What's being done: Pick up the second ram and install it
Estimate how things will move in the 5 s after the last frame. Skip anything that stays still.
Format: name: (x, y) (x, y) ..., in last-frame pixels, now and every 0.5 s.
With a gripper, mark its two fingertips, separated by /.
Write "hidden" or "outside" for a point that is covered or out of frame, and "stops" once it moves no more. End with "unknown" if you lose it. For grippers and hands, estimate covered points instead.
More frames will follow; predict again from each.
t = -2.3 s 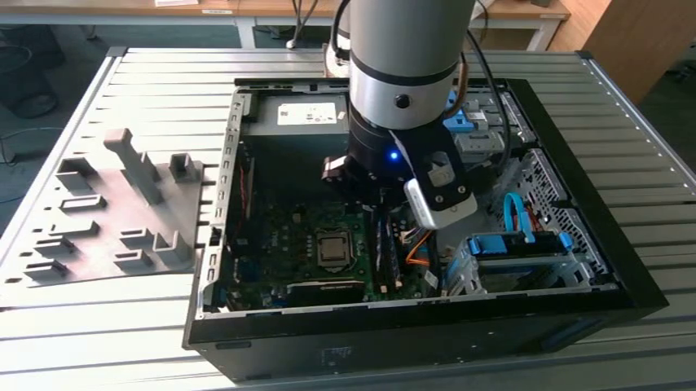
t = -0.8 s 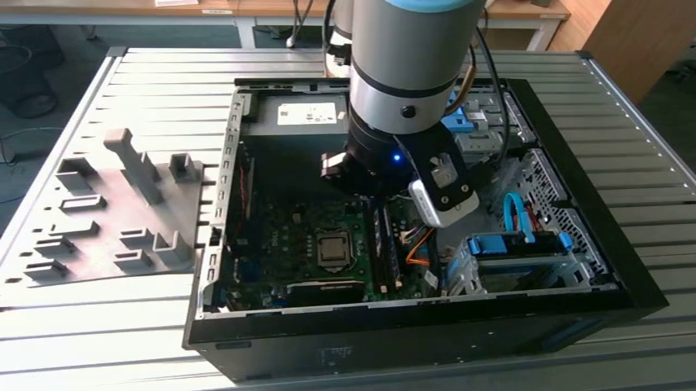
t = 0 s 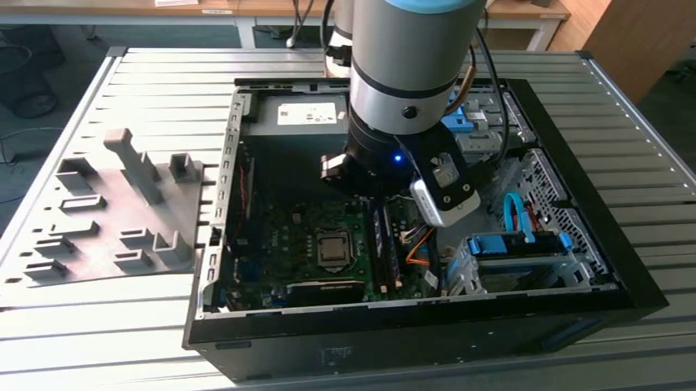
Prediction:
RAM stick: (375, 211) (375, 214) (375, 215) (375, 216) (375, 218) (375, 221) (374, 224) (374, 227) (374, 229) stops
gripper: (389, 203)/(386, 204) (390, 207)/(386, 208) (389, 207)/(386, 208) (389, 209)/(386, 209) (389, 211)/(386, 211) (389, 214)/(386, 214) (388, 217)/(385, 217) (388, 220)/(385, 220) (387, 221)/(385, 222) stops

